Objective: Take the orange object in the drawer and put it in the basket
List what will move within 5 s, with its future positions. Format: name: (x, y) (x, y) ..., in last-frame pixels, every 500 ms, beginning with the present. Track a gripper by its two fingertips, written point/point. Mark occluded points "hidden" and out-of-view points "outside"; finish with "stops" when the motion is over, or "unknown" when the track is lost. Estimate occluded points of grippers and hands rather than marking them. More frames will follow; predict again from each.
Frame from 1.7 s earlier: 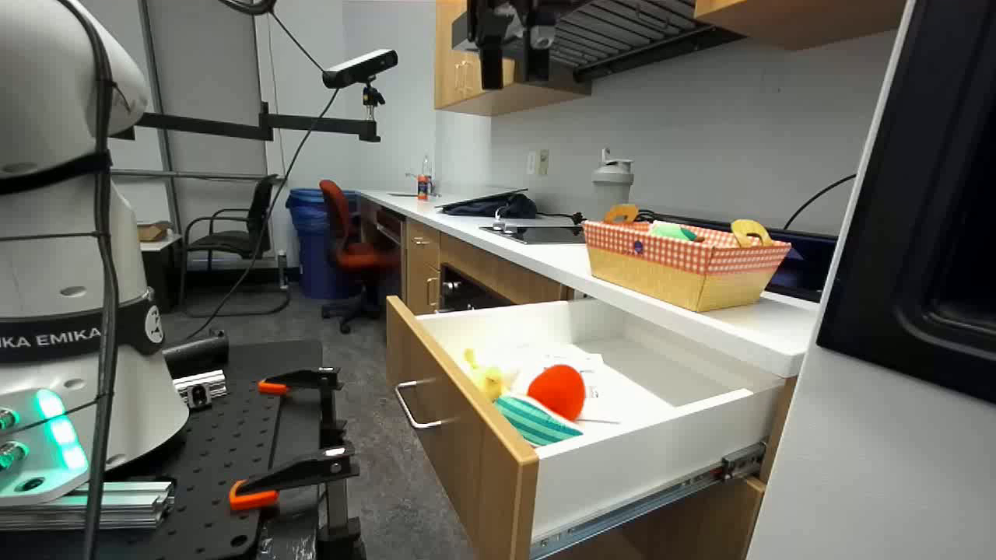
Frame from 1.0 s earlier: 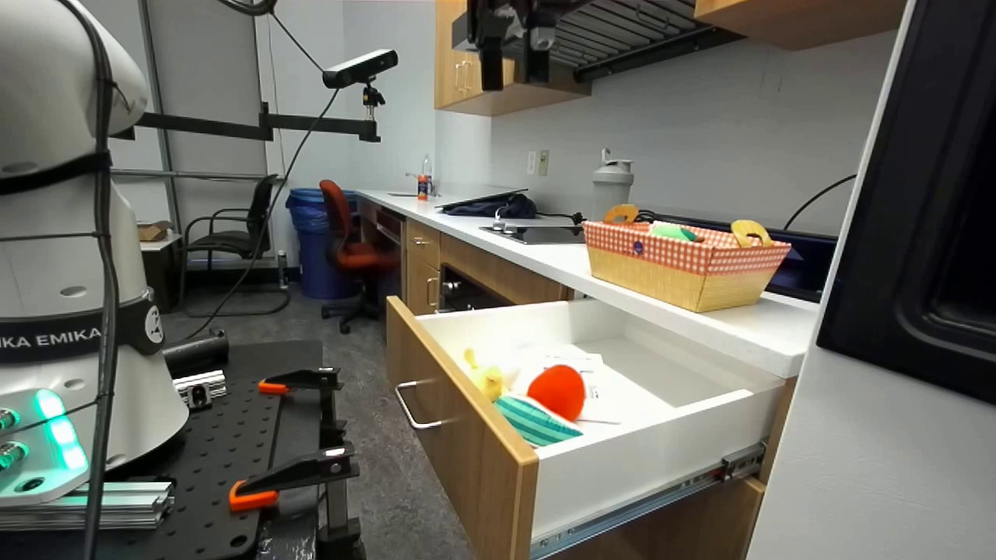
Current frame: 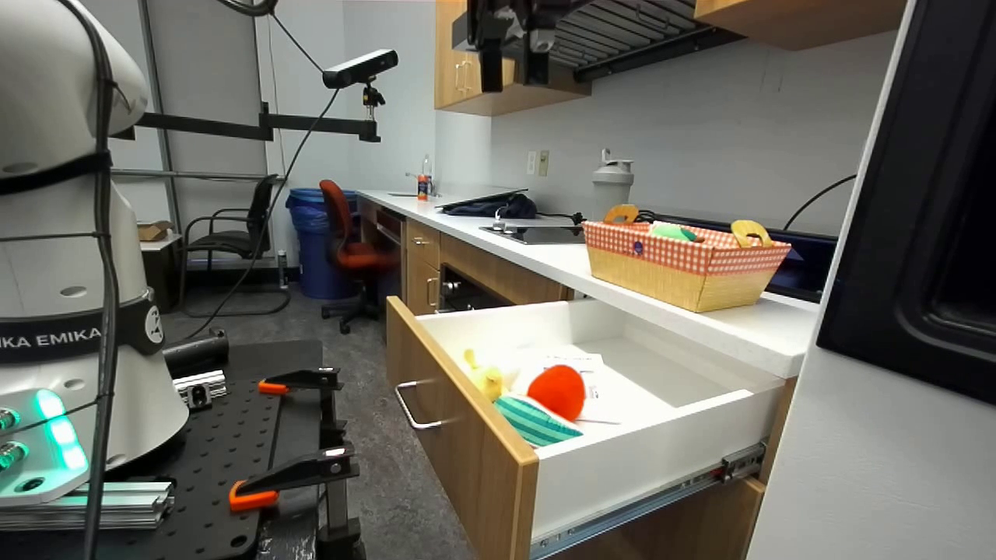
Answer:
gripper: (535, 86)/(494, 93) (521, 136)/(479, 134) (515, 194)/(467, 185) (543, 229)/(491, 220) (548, 248)/(496, 238) (548, 260)/(494, 249) (553, 289)/(499, 278) (571, 314)/(519, 301) (572, 343)/(522, 327) (584, 365)/(536, 347) (592, 388)/(544, 368)

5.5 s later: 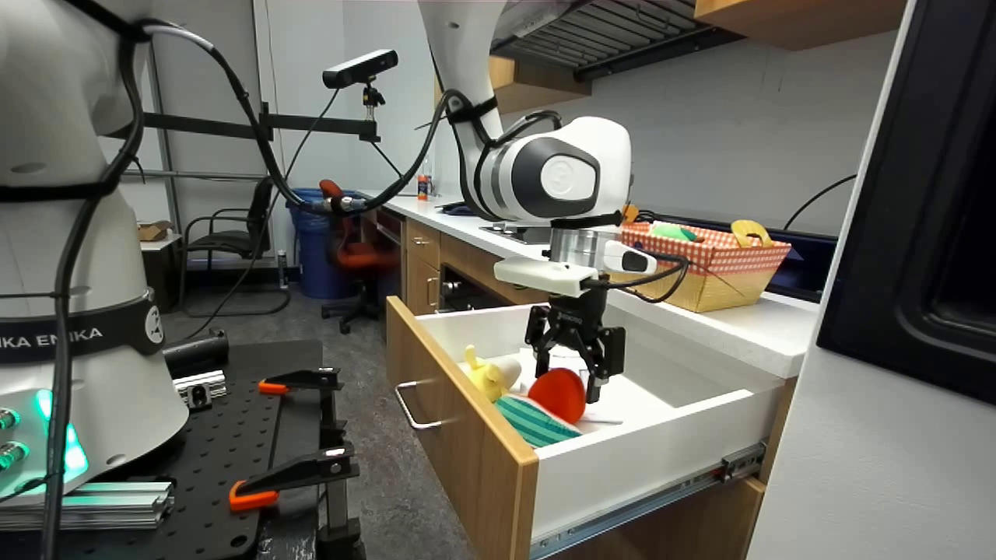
orange plush toy: (557, 397) (565, 400) (573, 392) (580, 342) (583, 279) (592, 243) (605, 223) (618, 203) (623, 203) (624, 213) hidden
gripper: (590, 400)/(543, 378) (582, 404)/(554, 390) (581, 396)/(567, 390) (586, 346)/(573, 341) (593, 275)/(580, 274) (594, 226)/(581, 226) (614, 177)/(600, 181) (621, 188)/(607, 191) (625, 192)/(612, 196) (622, 207)/(610, 210) (647, 213)/(610, 222)

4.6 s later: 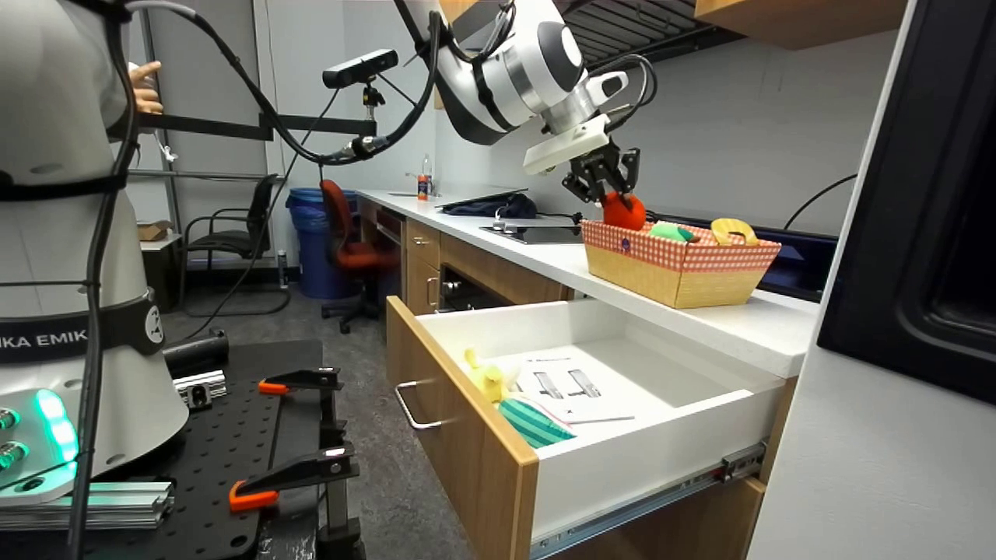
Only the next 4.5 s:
gripper: (628, 209)/(612, 213) (650, 211)/(608, 222) (656, 201)/(610, 215) (635, 197)/(590, 211) (630, 156)/(583, 177) (604, 186)/(558, 204) (565, 234)/(524, 235) (550, 253)/(516, 245) stops

